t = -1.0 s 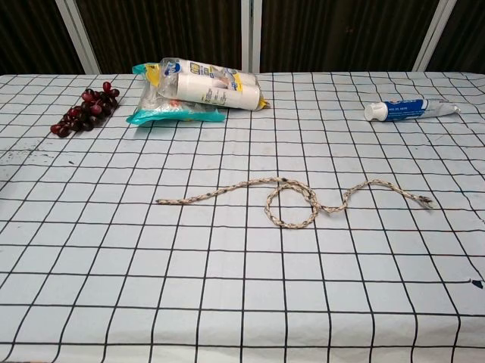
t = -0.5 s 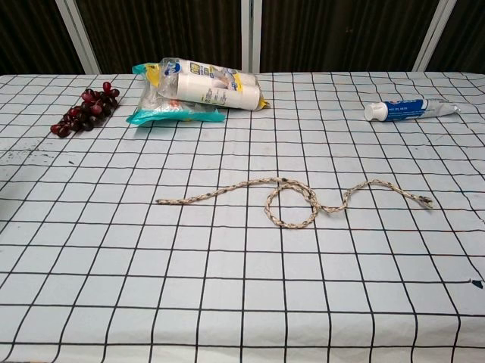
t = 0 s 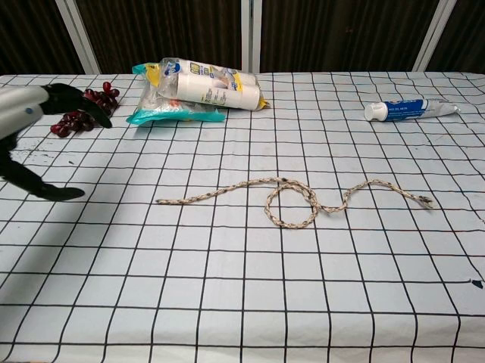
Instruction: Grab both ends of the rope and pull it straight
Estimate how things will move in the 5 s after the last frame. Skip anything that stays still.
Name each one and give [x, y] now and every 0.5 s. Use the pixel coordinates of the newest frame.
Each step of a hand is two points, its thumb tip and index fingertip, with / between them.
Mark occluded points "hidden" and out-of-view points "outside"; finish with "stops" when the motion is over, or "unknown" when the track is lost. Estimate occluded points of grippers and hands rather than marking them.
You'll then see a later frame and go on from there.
left robot hand: [83, 193]/[110, 126] [154, 219]/[177, 167] [170, 214]/[187, 176] [171, 205]/[179, 187] [169, 202]/[173, 193] [171, 202]/[174, 195] [172, 201]/[174, 196] [173, 198]/[173, 193] [172, 192]/[173, 187] [171, 188]/[171, 183] [170, 188]/[171, 183]
right robot hand: outside outside outside outside outside outside outside outside outside [458, 171]/[447, 97] [417, 184]/[406, 129]

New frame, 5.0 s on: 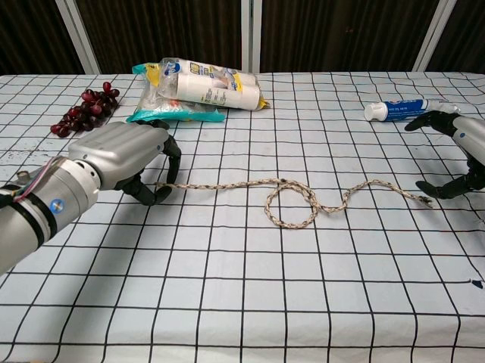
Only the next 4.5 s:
left robot hand: [170, 188]/[171, 183] [166, 187]/[167, 182] [165, 184]/[164, 180] [165, 184]/[164, 180] [164, 184]/[163, 180] [161, 181]/[161, 177] [112, 166]/[112, 161] [65, 167]/[65, 162] [43, 178]/[43, 174] [42, 185]/[43, 180]
right robot hand: [417, 184]/[406, 129] [403, 197]/[392, 150] [399, 192]/[392, 174] [399, 193]/[395, 186] [402, 194]/[399, 188] [406, 192]/[404, 188] [460, 179]/[456, 174] outside outside outside

